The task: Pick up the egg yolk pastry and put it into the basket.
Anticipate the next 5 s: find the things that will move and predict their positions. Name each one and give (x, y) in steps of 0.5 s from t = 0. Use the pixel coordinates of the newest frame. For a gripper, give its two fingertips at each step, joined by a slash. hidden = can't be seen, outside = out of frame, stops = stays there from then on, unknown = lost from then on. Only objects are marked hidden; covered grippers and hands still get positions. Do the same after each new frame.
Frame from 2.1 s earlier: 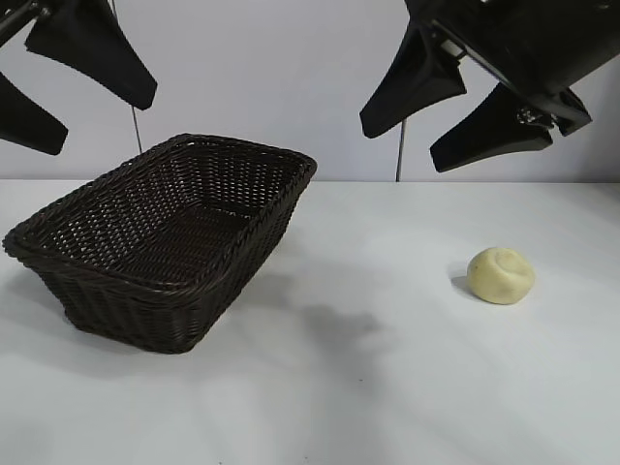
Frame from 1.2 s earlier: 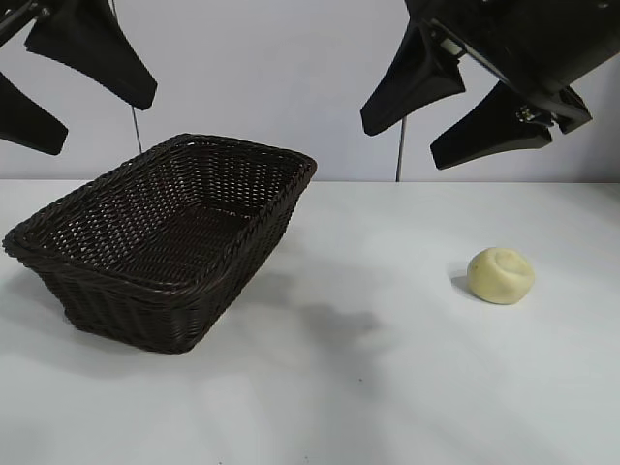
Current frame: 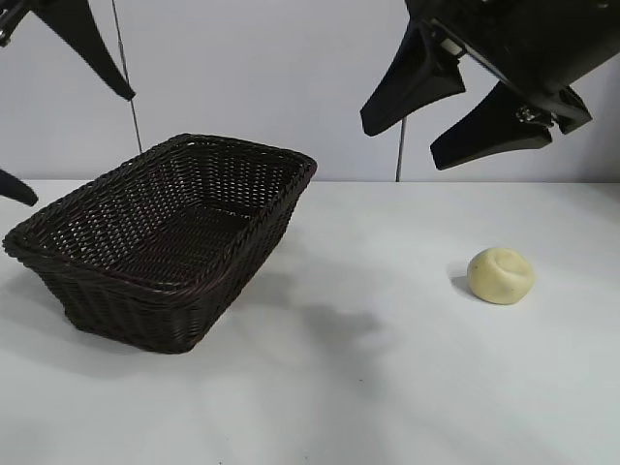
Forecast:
dark wicker basket: (163, 240) (163, 240) (163, 241) (164, 241) (173, 241) (206, 240) (239, 239) (251, 246) (259, 256) (264, 264) (263, 269)
left gripper: (132, 97)/(34, 201) (89, 133)/(1, 224) (97, 186)/(35, 252) (106, 239)/(69, 281) (112, 276)/(95, 297) (112, 262)/(95, 274) (112, 248)/(95, 252) (120, 245)/(102, 245) (129, 244)/(111, 242) (137, 239)/(107, 238) (143, 225)/(71, 232)

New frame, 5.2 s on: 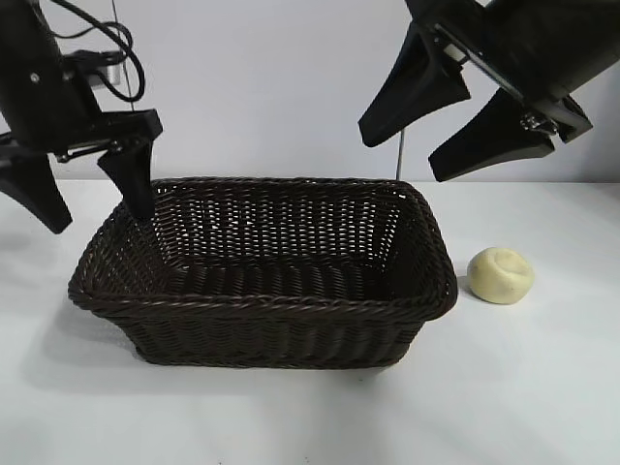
left gripper: (145, 220)/(59, 231) (46, 186)/(13, 190) outside outside outside outside outside outside outside outside outside
right gripper: (365, 140)/(435, 174) (365, 140)/(435, 174) (365, 140)/(435, 174) (365, 140)/(435, 174) (365, 141)/(435, 175) (365, 141)/(435, 176) (366, 142)/(436, 178) (412, 137)/(484, 172) (474, 141)/(548, 169) (479, 205)/(550, 224) (487, 242)/(558, 253)

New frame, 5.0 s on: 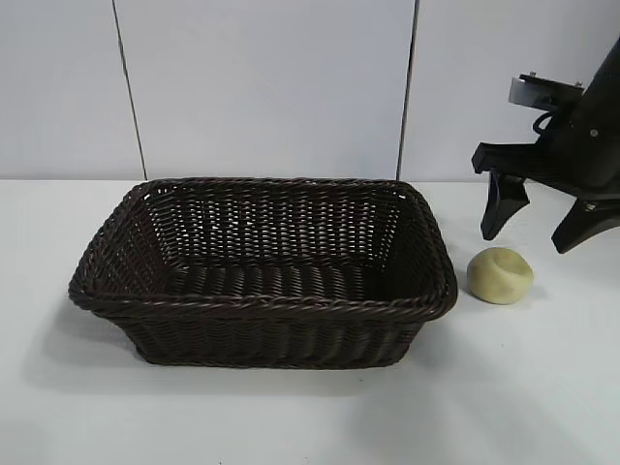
egg yolk pastry: (500, 276) (498, 275) (513, 225) (517, 169) (446, 136) (325, 139) (274, 194) (272, 238) (274, 265) (274, 273) (274, 273)
right gripper: (487, 238)/(559, 250) (481, 279)/(550, 290) (511, 228)/(542, 228) (520, 172)/(537, 168) (449, 139)/(467, 136) (329, 144)/(348, 141) (278, 201)/(295, 197) (266, 216)/(299, 214) (253, 202)/(312, 202) (345, 175)/(413, 173) (491, 162)/(547, 159)

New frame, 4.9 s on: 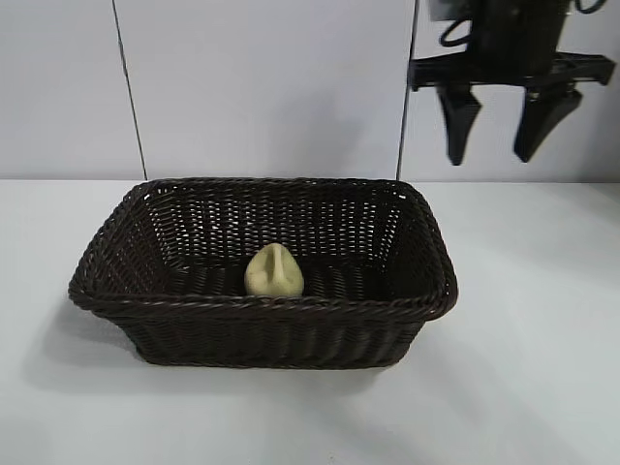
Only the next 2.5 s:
right gripper: (456, 163)/(523, 160) (596, 159)/(618, 159) (596, 172)/(618, 174) outside outside outside

